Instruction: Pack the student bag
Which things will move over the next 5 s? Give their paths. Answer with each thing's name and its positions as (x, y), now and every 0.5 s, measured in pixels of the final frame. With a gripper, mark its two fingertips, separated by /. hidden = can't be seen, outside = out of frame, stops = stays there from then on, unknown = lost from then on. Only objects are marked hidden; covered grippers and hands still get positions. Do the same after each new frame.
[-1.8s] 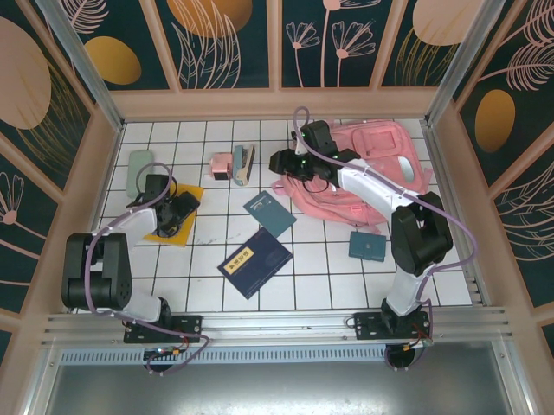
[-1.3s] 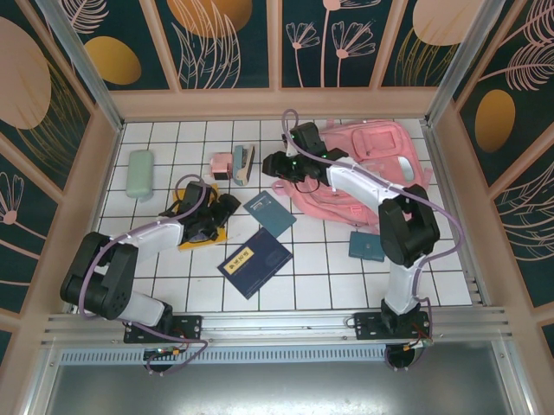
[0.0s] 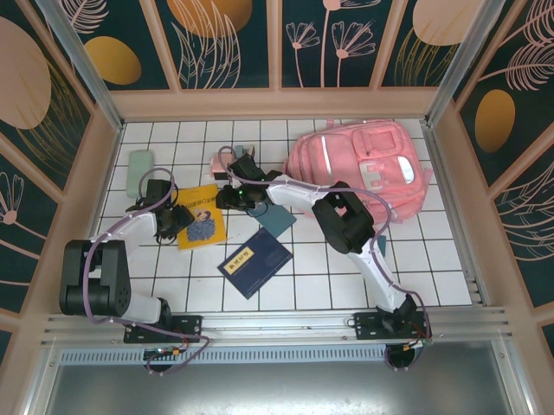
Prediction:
yellow picture book: (200, 217) (203, 214) (203, 214) (201, 210) (206, 204) (210, 198) (235, 155) (236, 144) (236, 144) (236, 149) (236, 153)
robot's left gripper: (178, 228)/(188, 220) (181, 230)/(192, 220) (182, 232)/(190, 226) (183, 232)/(190, 226) (186, 231)/(193, 226) (187, 218)/(199, 206) (203, 178)/(208, 163) (218, 169)/(220, 156) (223, 151)/(223, 150) (223, 156)/(224, 154) (223, 160)/(224, 158)
robot's right gripper: (219, 205)/(227, 206) (219, 208)/(227, 209) (218, 208)/(227, 209) (211, 197)/(219, 200) (205, 214)/(212, 215) (214, 207)/(218, 208) (243, 159)/(246, 161) (239, 152)/(240, 154) (241, 151)/(243, 154) (288, 149)/(297, 153) (307, 164)/(318, 165)

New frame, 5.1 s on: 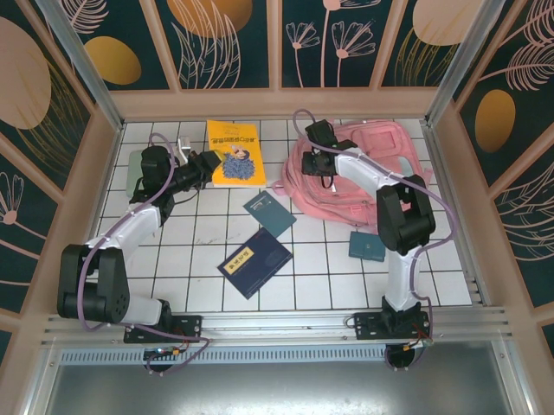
yellow picture book: (236, 154) (239, 156) (258, 162) (291, 163) (326, 165) (345, 167) (348, 168) hidden hidden hidden hidden
pink backpack: (355, 173) (355, 173) (346, 168) (342, 161) (341, 159) (340, 159) (340, 160) (341, 163) (339, 172) stops
robot's left gripper: (223, 160)/(224, 158) (223, 162)/(224, 160) (242, 166)/(243, 164) (276, 167)/(278, 165) (323, 161)/(324, 159) (339, 173)/(346, 168) (327, 166)/(345, 159) (289, 176)/(309, 169) (247, 187)/(267, 180) (239, 224)/(251, 220) (233, 243)/(242, 241)
robot's right gripper: (309, 167)/(319, 167) (315, 168)/(316, 168) (319, 138)/(320, 138) (331, 126)/(332, 126) (335, 121)/(335, 121) (336, 121)/(336, 121) (337, 121)/(338, 121) (334, 129)/(334, 130) (324, 138)/(333, 142) (304, 186)/(313, 188) (289, 253)/(297, 253)

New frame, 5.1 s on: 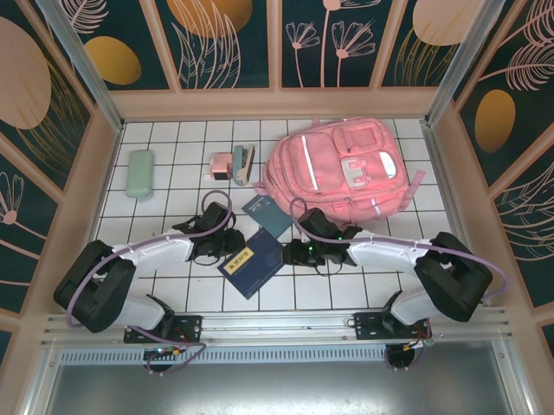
navy book with yellow label: (255, 263) (249, 258) (246, 254) (249, 254) (254, 251) (260, 248) (267, 245) (272, 226) (278, 208) (283, 189) (291, 170)
robot's left gripper: (231, 246)/(241, 243) (224, 256)/(235, 253) (224, 258)/(234, 254) (228, 258)/(236, 254) (229, 258)/(237, 254) (241, 262)/(248, 258) (242, 263)/(248, 260) (243, 263)/(248, 260) (243, 259)/(251, 255) (248, 212)/(260, 204) (271, 190)/(277, 177)
robot's right gripper: (285, 258)/(294, 259) (267, 257)/(277, 257) (263, 245)/(273, 246) (266, 247)/(276, 250) (262, 241)/(271, 246) (251, 234)/(258, 239) (277, 231)/(287, 233) (274, 239)/(283, 240) (275, 232)/(275, 232) (296, 186)/(297, 187) (305, 166)/(306, 167)

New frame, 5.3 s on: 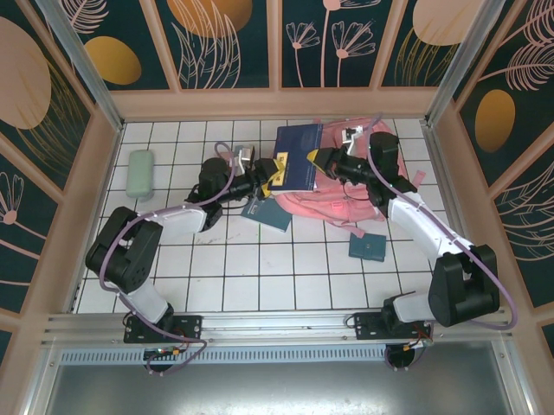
navy book with yellow label: (295, 158) (298, 152) (297, 153) (291, 156) (257, 155) (245, 157) (246, 162) (258, 165) hidden hidden hidden
robot's left gripper: (279, 181)/(283, 168) (282, 168)/(282, 161) (280, 162)/(280, 157) (275, 160)/(276, 159) (238, 156)/(238, 155) (230, 165)/(230, 164) (231, 168)/(231, 167) (238, 170)/(239, 169) (273, 161)/(274, 160) (313, 164)/(314, 163) (333, 168)/(340, 165)
robot's right gripper: (310, 157)/(310, 157) (313, 150)/(314, 151) (315, 154)/(315, 154) (315, 150)/(321, 156) (307, 156)/(318, 159) (292, 162)/(304, 162) (296, 163)/(297, 163) (305, 142)/(305, 142) (323, 120)/(323, 121) (325, 114)/(326, 115) (330, 114)/(330, 114)

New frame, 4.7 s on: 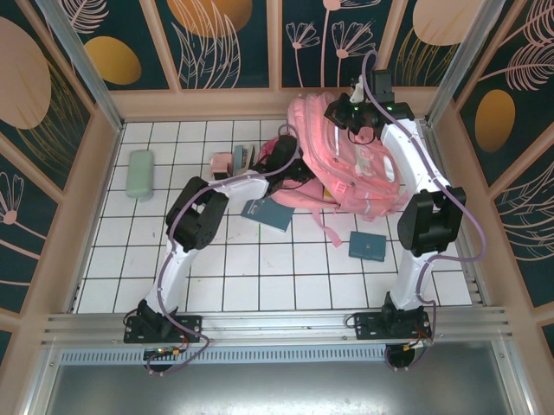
teal notebook with white lettering: (267, 212) (267, 212) (267, 212) (267, 212) (267, 212) (265, 211) (258, 211) (249, 212) stops
pink backpack: (338, 160) (339, 160) (339, 162) (341, 169) stops
robot's left gripper: (327, 165)/(328, 164) (324, 171)/(338, 167) (286, 175)/(306, 170) (246, 184)/(268, 177) (210, 193)/(234, 181) (200, 192)/(224, 178) (207, 202)/(229, 190) (221, 208)/(236, 202) (226, 200)/(238, 195) (228, 211)/(237, 207) (229, 215)/(237, 210)
robot's right gripper: (325, 114)/(326, 114) (332, 114)/(332, 115) (332, 121)/(332, 121) (325, 132)/(330, 136) (303, 152)/(314, 155) (269, 208)/(280, 208) (255, 215)/(264, 214) (251, 216)/(264, 214) (266, 222)/(280, 225) (264, 210)/(276, 217) (265, 216)/(278, 221)

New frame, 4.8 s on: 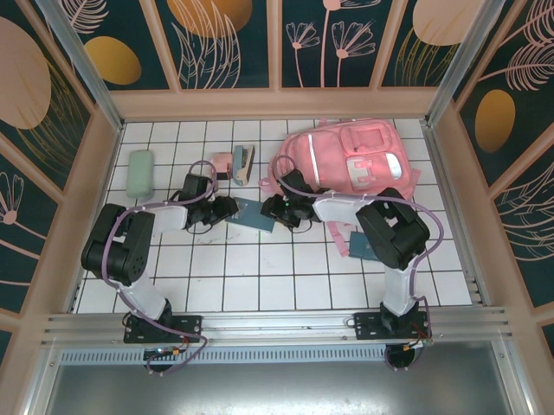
teal notebook with white lettering: (251, 214) (251, 214) (253, 211) (265, 201) (275, 164) (275, 156) (268, 146) (268, 145) (268, 151) (265, 154) (253, 157)
robot's left gripper: (229, 214)/(237, 210) (229, 215)/(237, 210) (236, 219)/(243, 214) (233, 215)/(244, 207) (246, 173)/(250, 160) (250, 169)/(252, 156) (250, 170)/(252, 157) (252, 166)/(252, 154) (252, 162)/(253, 151) (253, 157)/(253, 155) (241, 160)/(242, 158)
robot's right gripper: (265, 213)/(277, 219) (263, 215)/(276, 221) (252, 203)/(260, 209) (265, 199)/(268, 201) (278, 162)/(280, 165) (278, 155)/(279, 158) (272, 143)/(273, 146) (273, 143)/(274, 146) (271, 150)/(271, 153) (270, 152)/(273, 159) (287, 150)/(298, 155)

